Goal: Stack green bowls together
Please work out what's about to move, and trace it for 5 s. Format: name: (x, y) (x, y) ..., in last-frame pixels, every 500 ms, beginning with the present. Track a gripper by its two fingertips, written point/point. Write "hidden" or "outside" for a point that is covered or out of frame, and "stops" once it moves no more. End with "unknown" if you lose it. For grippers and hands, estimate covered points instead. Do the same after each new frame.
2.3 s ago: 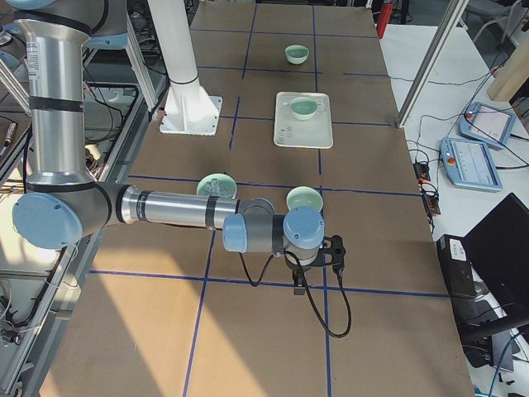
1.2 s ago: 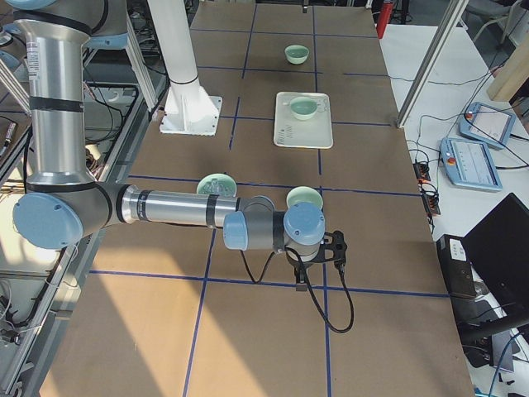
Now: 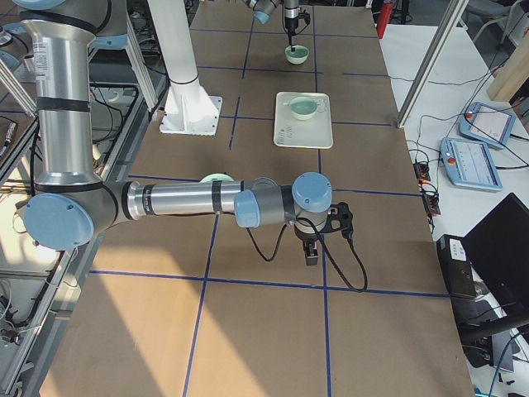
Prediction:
light green bowl: (297, 55) (295, 53) (294, 52) (296, 50) (303, 46) (310, 42) (312, 47) (309, 57) (307, 73) (305, 90) (306, 94)
light green bowl: hidden hidden hidden (304, 201) (304, 201) (304, 201) (304, 201) (304, 201) (309, 194) (315, 184) (316, 182)
robot's left gripper: (289, 45)/(291, 51) (288, 48)/(290, 53) (289, 50)/(289, 51) (291, 44)/(291, 44) (301, 37)/(301, 37) (305, 36)/(305, 37) (306, 39)/(307, 39) (301, 50)/(301, 50) (294, 72)/(295, 73) (296, 86)/(296, 86) (296, 90)/(297, 91)
robot's right gripper: (306, 229)/(309, 258) (308, 212)/(308, 239) (307, 207)/(305, 232) (302, 208)/(301, 233) (299, 209)/(298, 232) (301, 209)/(299, 230) (302, 211)/(301, 230) (300, 217)/(300, 220) (305, 207)/(305, 208) (312, 197)/(312, 198) (313, 195)/(313, 197)

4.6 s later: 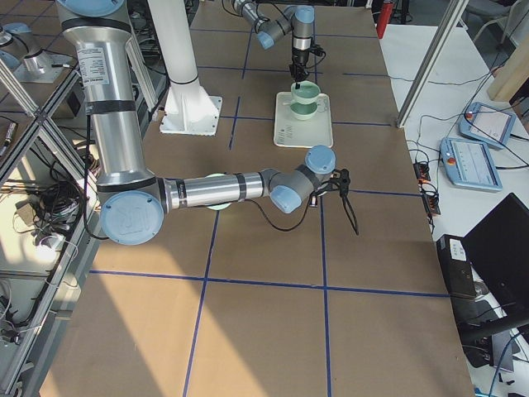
light green bowl: (305, 93) (306, 94) (306, 96) (306, 99) (304, 103) (303, 105) (303, 105) (303, 105) (303, 105) (303, 105) hidden
light green bowl: (316, 182) (316, 182) (316, 181) (316, 181) hidden hidden hidden (307, 99) (305, 101) (304, 103) hidden
robot's left gripper: (296, 88)/(296, 88) (296, 90)/(297, 91) (297, 91)/(297, 91) (297, 93)/(300, 94) (296, 83)/(305, 89) (303, 60)/(311, 67) (312, 40)/(318, 47) (315, 34)/(320, 41) stops
robot's right gripper: (313, 196)/(313, 197) (314, 195)/(313, 197) (314, 195)/(313, 197) (313, 192)/(313, 193) (321, 156)/(321, 157) (315, 116)/(315, 117) (310, 104)/(310, 105) (305, 107)/(305, 108) (303, 107)/(303, 109) (305, 101)/(302, 113) (310, 103)/(307, 119)

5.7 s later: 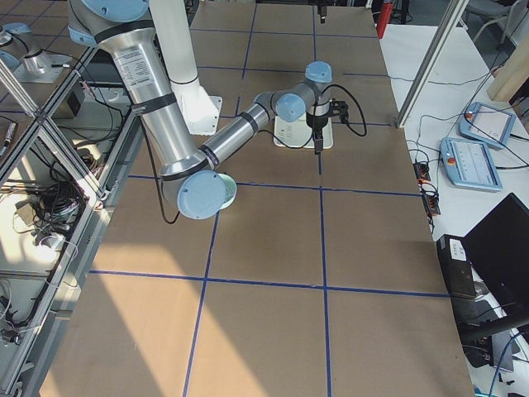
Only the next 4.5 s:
robot's left gripper: (319, 13)/(321, 22) outside/(313, 1) outside outside stops
robot's right gripper: (315, 138)/(318, 154) (319, 188)/(327, 209) (307, 242)/(317, 268) (302, 257)/(311, 286) (300, 258)/(306, 287) (303, 256)/(306, 286) (303, 256)/(307, 287) (305, 256)/(308, 286) stops

